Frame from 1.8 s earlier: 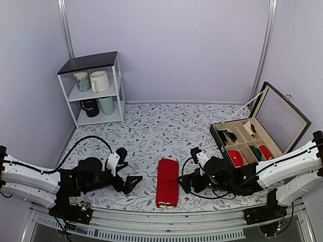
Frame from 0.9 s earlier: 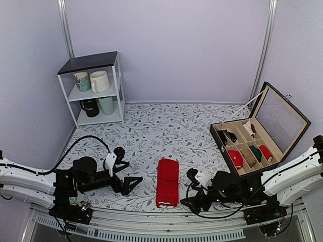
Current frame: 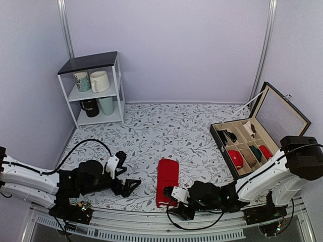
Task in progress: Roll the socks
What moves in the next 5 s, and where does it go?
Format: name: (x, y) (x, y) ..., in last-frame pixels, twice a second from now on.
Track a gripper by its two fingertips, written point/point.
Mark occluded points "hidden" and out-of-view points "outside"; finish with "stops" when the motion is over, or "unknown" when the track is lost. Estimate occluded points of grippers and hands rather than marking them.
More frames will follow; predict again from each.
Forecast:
robot's left gripper: (127, 170)/(141, 182) (128, 169)/(141, 182) (137, 174)/(144, 194) (152, 187)/(153, 208) (162, 193)/(163, 210) (162, 198)/(163, 204) (162, 202)/(162, 202) (162, 205)/(162, 205) (162, 205)/(162, 206) (162, 206)/(162, 206) (156, 192)/(158, 203)
robot's right gripper: (167, 211)/(171, 198) (168, 205)/(169, 203) (169, 202)/(170, 201) (169, 202)/(170, 201) (169, 203)/(170, 203) (170, 204)/(170, 204) (169, 206)/(172, 201) (179, 204)/(183, 193) (169, 213)/(172, 200) (168, 206)/(169, 203) (169, 203)/(170, 202)

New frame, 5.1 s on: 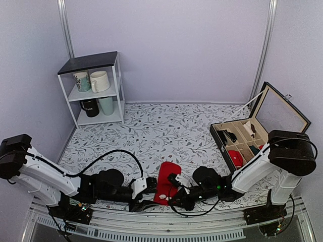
robot's left gripper: (157, 192)/(159, 204) (155, 192)/(158, 204) (158, 193)/(161, 204) (160, 200)/(160, 203) (162, 204)/(163, 204) (162, 204)/(162, 204) (163, 205)/(163, 205) (163, 205)/(163, 206) (158, 198)/(159, 207) (157, 193)/(160, 205) (160, 193)/(162, 204)
robot's right gripper: (169, 202)/(170, 201) (168, 203)/(168, 203) (167, 204)/(168, 203) (167, 204)/(168, 203) (172, 204)/(175, 199) (179, 207)/(182, 197) (167, 205)/(170, 194) (169, 204)/(170, 201) (168, 200)/(168, 198) (167, 204)/(168, 203) (167, 207)/(168, 205)

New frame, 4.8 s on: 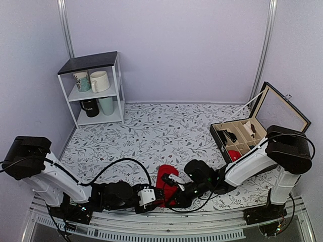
red socks: (166, 187) (166, 187) (166, 187) (166, 187) (166, 187) (166, 186) (165, 186) (165, 186) (164, 189) (163, 192) (162, 192)
robot's left gripper: (160, 189)/(162, 202) (161, 198)/(162, 205) (162, 203)/(162, 203) (162, 203)/(162, 203) (163, 204)/(163, 204) (163, 204)/(163, 204) (154, 197)/(156, 203) (154, 202)/(156, 212) (157, 198)/(159, 211) (159, 206)/(160, 217) (159, 210)/(160, 211)
robot's right gripper: (167, 206)/(168, 205) (167, 206)/(168, 205) (167, 207)/(168, 205) (178, 206)/(180, 199) (172, 210)/(174, 200) (170, 205)/(171, 199) (168, 203)/(169, 202) (167, 204)/(168, 203) (168, 209)/(168, 208) stops

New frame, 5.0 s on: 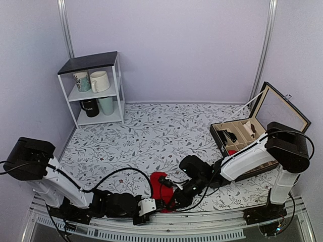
red socks: (162, 192) (162, 189) (163, 189) (163, 189) (163, 188) (162, 187) (162, 187) (165, 189) (169, 189) (172, 189) (175, 189)
robot's left gripper: (159, 210)/(159, 210) (156, 205)/(157, 205) (158, 205)/(158, 206) (158, 205)/(158, 206) (154, 196)/(156, 204) (156, 199)/(157, 209) (156, 197)/(158, 207) (159, 200)/(160, 203) (163, 202)/(163, 203) (169, 203)/(169, 204) (169, 204)/(170, 204)
robot's right gripper: (168, 209)/(169, 208) (176, 207)/(177, 198) (168, 207)/(169, 196) (167, 208)/(168, 200) (167, 206)/(167, 202) (164, 204)/(165, 202) (165, 205)/(166, 203) (166, 207)/(167, 205) (178, 205)/(181, 198) (177, 210)/(180, 197) (176, 208)/(178, 198)

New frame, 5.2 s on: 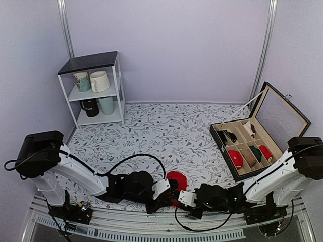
robot's left gripper: (170, 204)/(170, 204) (158, 198)/(161, 212) (155, 178)/(161, 202) (166, 189)/(166, 205) (171, 198)/(170, 209) (172, 199)/(172, 202) (173, 200)/(173, 201) (172, 201)/(172, 201) (173, 201)/(173, 202) (173, 202)/(173, 202) (164, 197)/(165, 204)
robot's right gripper: (176, 207)/(177, 201) (176, 205)/(177, 203) (177, 206)/(178, 204) (178, 207)/(179, 205) (178, 207)/(180, 205) (179, 207)/(180, 206) (181, 206)/(185, 201) (189, 199)/(194, 192) (180, 210)/(184, 199) (178, 207)/(181, 201) (177, 207)/(179, 204)

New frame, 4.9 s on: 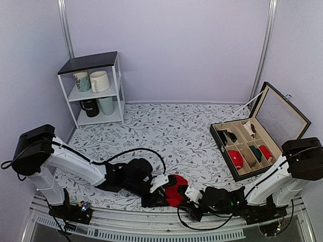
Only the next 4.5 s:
red socks: (176, 191) (175, 193) (175, 194) (178, 194) (181, 193) (181, 192) (181, 193) (177, 194) (172, 195) (169, 195)
robot's left gripper: (167, 198)/(168, 204) (166, 199)/(165, 208) (169, 198)/(169, 208) (172, 203)/(172, 204) (176, 201)/(176, 202) (175, 201)/(175, 202) (175, 202)/(175, 202) (160, 195)/(161, 206) (164, 200)/(164, 213) (166, 203)/(166, 205)
robot's right gripper: (177, 207)/(179, 204) (179, 208)/(180, 206) (177, 210)/(178, 208) (178, 210)/(179, 208) (192, 200)/(195, 193) (183, 205)/(186, 195) (183, 205)/(184, 201) (180, 207)/(181, 204) (173, 206)/(173, 204) (172, 207)/(173, 205)

